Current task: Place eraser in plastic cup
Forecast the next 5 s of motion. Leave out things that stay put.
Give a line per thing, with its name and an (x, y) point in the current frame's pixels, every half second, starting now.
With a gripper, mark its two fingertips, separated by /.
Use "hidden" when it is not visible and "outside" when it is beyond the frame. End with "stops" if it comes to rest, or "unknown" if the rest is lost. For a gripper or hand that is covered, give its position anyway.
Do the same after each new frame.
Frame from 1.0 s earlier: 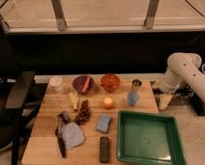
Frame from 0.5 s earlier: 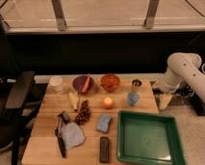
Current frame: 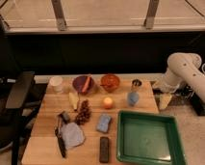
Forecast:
robot's right gripper: (160, 109)/(152, 90) (160, 109)/(152, 90) (160, 109)/(152, 90) (160, 106)/(149, 88) (153, 104)/(134, 90) (136, 114)/(113, 105) (135, 116)/(112, 108) (126, 119)/(102, 115) (109, 126)/(86, 125) (107, 134)/(84, 133) (111, 140)/(89, 137)

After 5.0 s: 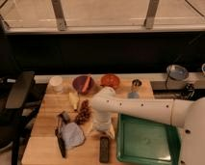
dark rectangular eraser: (104, 150) (104, 150) (104, 149) (103, 134) (105, 107) (111, 100) (113, 98) (126, 92) (134, 89) (134, 90) (135, 93)
robot's right gripper: (111, 140)/(89, 137) (113, 143)/(95, 141) (107, 142)/(102, 141) (105, 127)/(103, 127) (108, 101)/(106, 101) (114, 95)/(112, 94) (115, 93)/(114, 93) (133, 88)/(131, 87) (141, 86)/(140, 84) (139, 88)/(139, 87) (145, 95)/(141, 88)

